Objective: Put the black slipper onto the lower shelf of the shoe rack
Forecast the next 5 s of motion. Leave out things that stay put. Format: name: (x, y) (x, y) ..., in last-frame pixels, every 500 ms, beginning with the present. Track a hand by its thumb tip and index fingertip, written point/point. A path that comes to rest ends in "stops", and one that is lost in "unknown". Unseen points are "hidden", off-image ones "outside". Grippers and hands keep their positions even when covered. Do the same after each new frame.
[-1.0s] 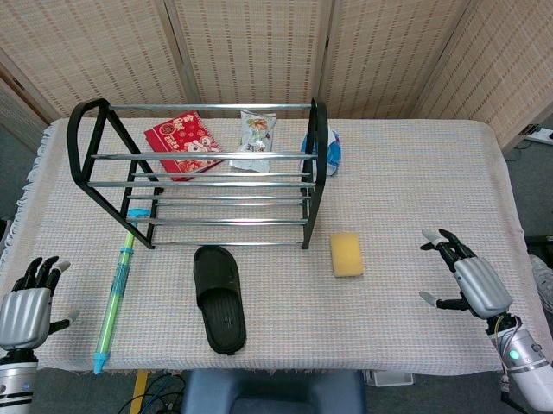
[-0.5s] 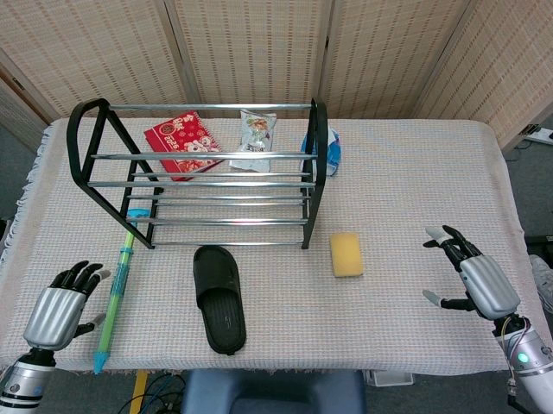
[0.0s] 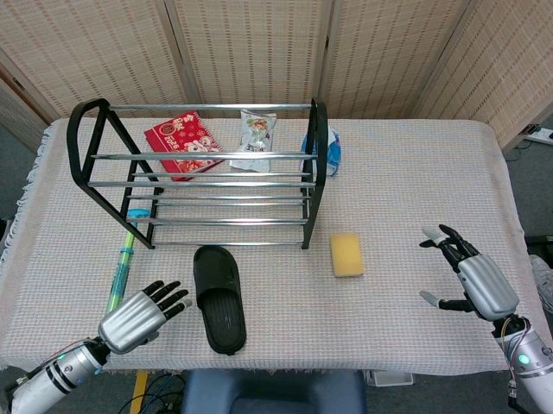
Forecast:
black slipper: (219, 299) (219, 299) (219, 299) (219, 299) (222, 304) (221, 304) (219, 291) (222, 259) (223, 239) (217, 225) (213, 221)
left robot hand: (161, 333)/(190, 303) (216, 338)/(239, 322) (232, 340)/(256, 331) (226, 338)/(250, 325) (228, 342)/(251, 332) (225, 345)/(249, 336) (223, 336)/(248, 325) (230, 304)/(253, 291) (233, 281)/(255, 268) (230, 267)/(251, 252) (227, 262)/(247, 247)
right robot hand: (421, 292)/(423, 229) (424, 292)/(428, 229) (428, 292)/(433, 229) (430, 292)/(436, 228) (432, 292)/(438, 228) (432, 292)/(439, 228) (432, 292)/(441, 228) (436, 292)/(445, 227) (439, 293)/(449, 228) (441, 293)/(452, 229) (443, 293)/(454, 229)

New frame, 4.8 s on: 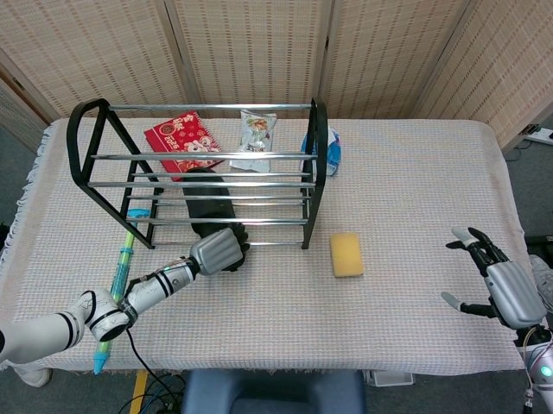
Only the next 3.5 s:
left robot hand: (228, 261)/(249, 246) (224, 264)/(243, 248) (225, 269)/(244, 256) (225, 272)/(244, 260) (216, 275)/(235, 263) (195, 284)/(216, 266) (129, 311)/(148, 267) (66, 314)/(60, 264)

